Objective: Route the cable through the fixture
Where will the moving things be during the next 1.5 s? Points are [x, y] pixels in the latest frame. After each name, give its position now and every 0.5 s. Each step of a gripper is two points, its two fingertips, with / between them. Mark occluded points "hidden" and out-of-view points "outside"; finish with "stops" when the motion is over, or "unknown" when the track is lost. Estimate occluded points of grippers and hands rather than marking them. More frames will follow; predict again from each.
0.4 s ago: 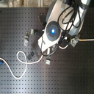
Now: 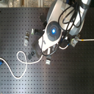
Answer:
robot's right gripper: [51, 39]/[52, 39] [53, 41]/[54, 41] [53, 42]/[54, 41] [51, 40]/[52, 40]

